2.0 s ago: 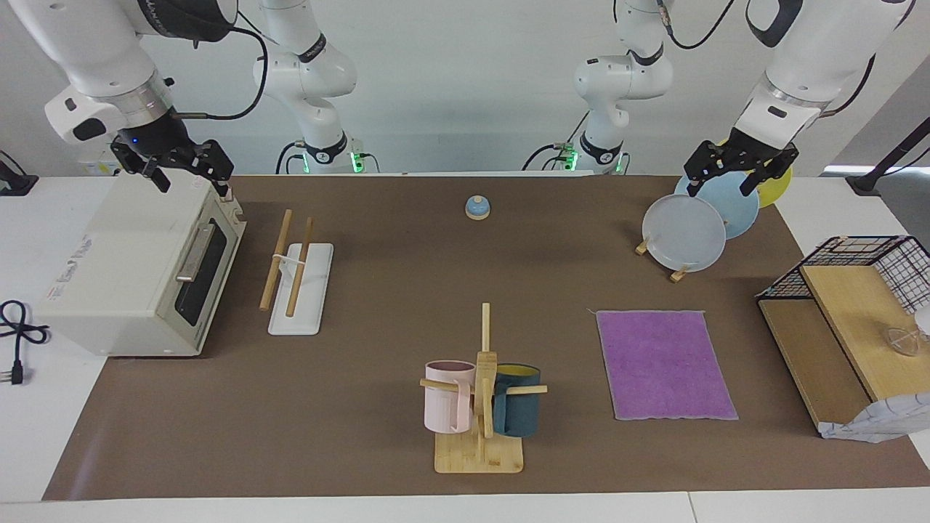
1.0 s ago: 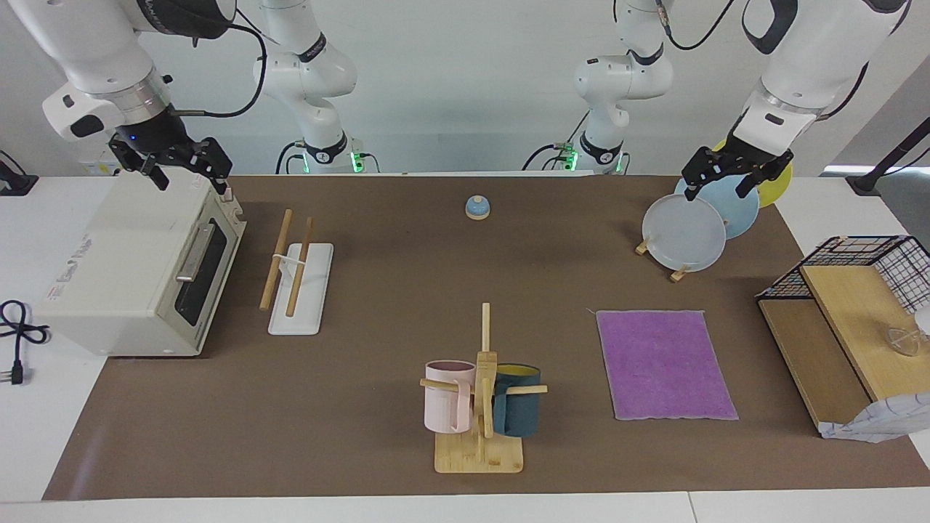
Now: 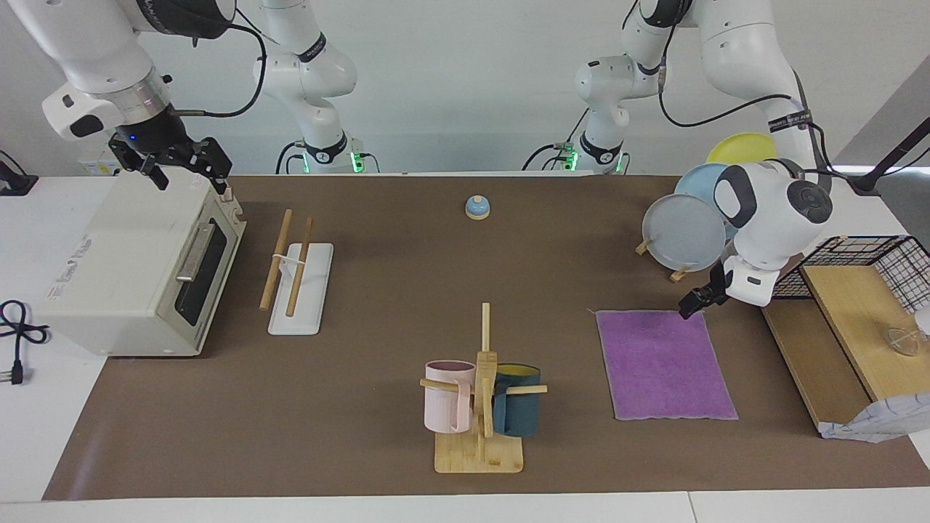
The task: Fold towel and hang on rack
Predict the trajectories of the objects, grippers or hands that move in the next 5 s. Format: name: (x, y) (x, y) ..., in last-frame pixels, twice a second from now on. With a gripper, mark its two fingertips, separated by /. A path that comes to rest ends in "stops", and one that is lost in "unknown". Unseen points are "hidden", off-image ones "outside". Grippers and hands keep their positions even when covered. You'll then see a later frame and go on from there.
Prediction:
purple and grey towel: (664, 365) (664, 365) (665, 364) (666, 363) (667, 362) (667, 362) (666, 362) (656, 364) (637, 361) (634, 360) (630, 358)
robot's left gripper: (685, 317)/(717, 303) (688, 329)/(713, 312) (693, 330)/(713, 314) (692, 328)/(701, 321) (695, 325)/(695, 325) (696, 327)/(696, 326) (694, 327)/(694, 326) (667, 328)/(668, 327) (609, 324)/(610, 324) (612, 319)/(636, 319) (624, 316)/(662, 316)

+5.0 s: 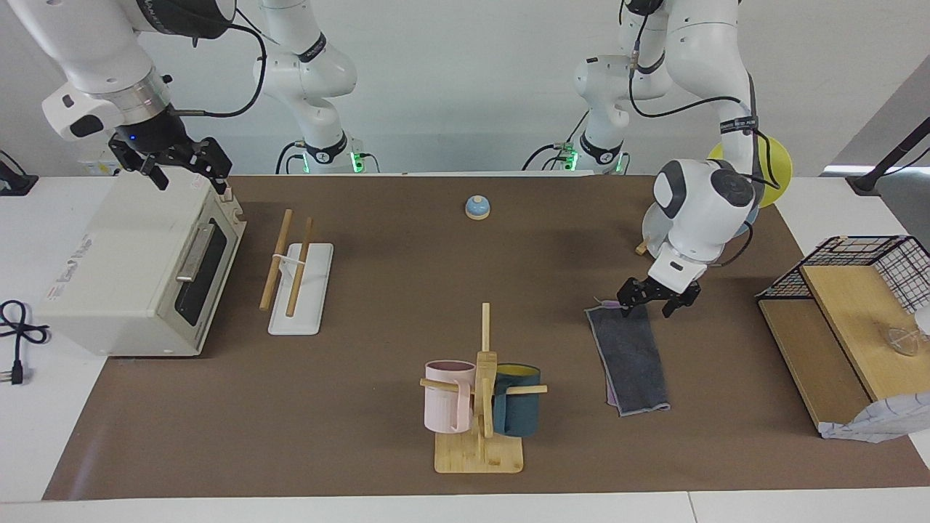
purple and grey towel: (629, 357) (629, 357) (629, 357) (629, 357) (629, 357) (630, 358) (637, 353) (627, 319) (582, 282) (531, 246) (480, 220)
robot's left gripper: (626, 316)/(664, 316) (635, 326)/(669, 327) (628, 330)/(660, 331) (629, 331)/(653, 332) (634, 333)/(646, 333) (638, 333)/(640, 333) (645, 328)/(647, 327) (637, 302)/(639, 301) (604, 272)/(604, 270) (553, 234)/(552, 231) (496, 205)/(495, 203)
robot's right gripper: (166, 186)/(221, 190) (166, 186)/(221, 190) (166, 186)/(221, 190) (166, 186)/(221, 190) (166, 186)/(221, 190) (166, 186)/(221, 190) (166, 186)/(221, 190) (166, 186)/(221, 190) (167, 186)/(222, 190) (243, 189)/(284, 192) (372, 182)/(380, 202)

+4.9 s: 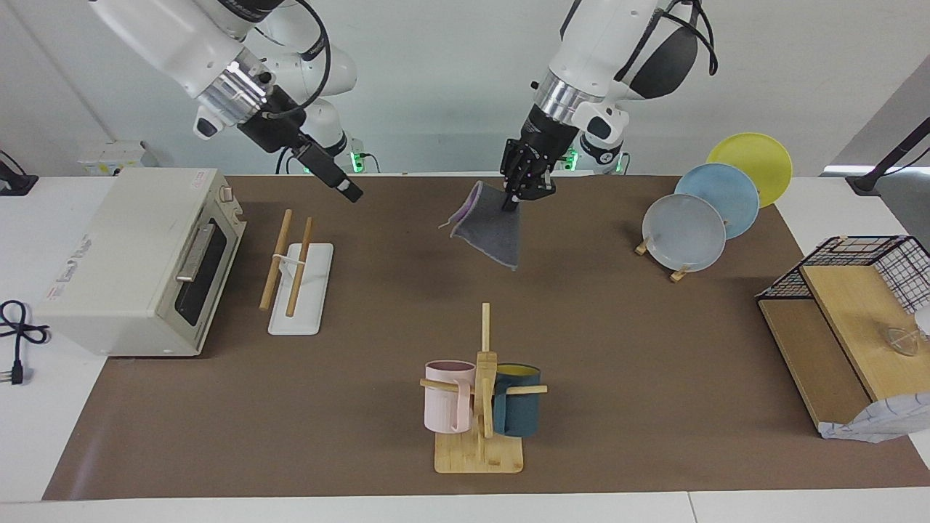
purple and grey towel: (488, 224) (448, 207) (447, 207) (447, 208) (448, 208) (447, 208) (447, 211) (443, 221) (414, 247) (348, 264) (300, 259)
robot's left gripper: (508, 210)/(506, 207) (463, 190)/(462, 187) (461, 189)/(459, 186) (460, 189)/(459, 187) (460, 189)/(458, 187) (460, 189)/(458, 187) (460, 189)/(458, 187) (465, 195)/(453, 180) (482, 205)/(458, 173) (544, 240)/(523, 208) (624, 263)/(611, 233)
robot's right gripper: (344, 181)/(359, 198) (430, 183)/(435, 207) (421, 188)/(427, 214) (404, 178)/(414, 204) (417, 190)/(427, 215) (436, 205)/(441, 217) (439, 211)/(440, 212) (439, 211)/(440, 212) (409, 229)/(410, 230) (336, 247)/(336, 248) (274, 244)/(275, 245)

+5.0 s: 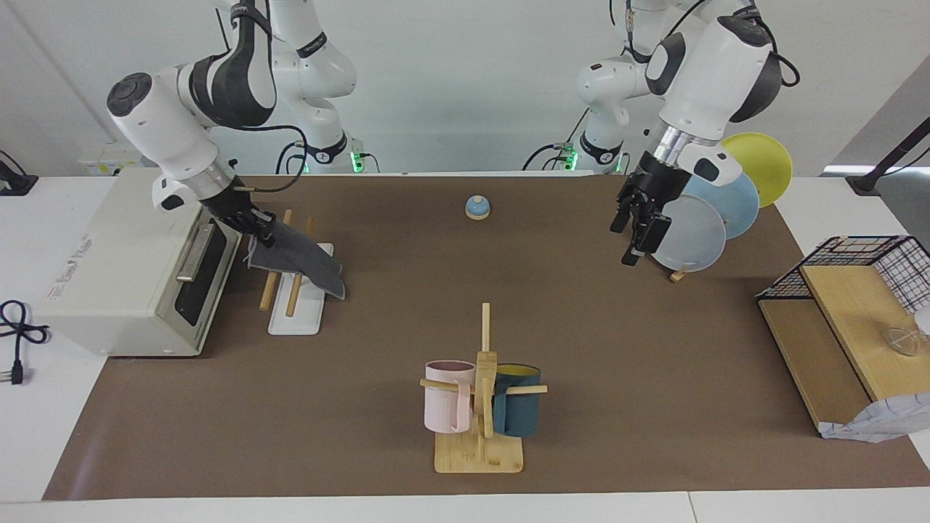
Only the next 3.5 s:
robot's left gripper: (629, 263)/(617, 234) (648, 260)/(656, 235) (683, 244)/(714, 226) (698, 203)/(743, 196) (689, 198)/(736, 194) stops
robot's right gripper: (268, 244)/(269, 244) (247, 243)/(248, 243) (240, 241)/(257, 243) (221, 235)/(259, 239) (200, 201)/(248, 204) (192, 190)/(243, 196) (203, 197)/(255, 203) (202, 197)/(254, 203)

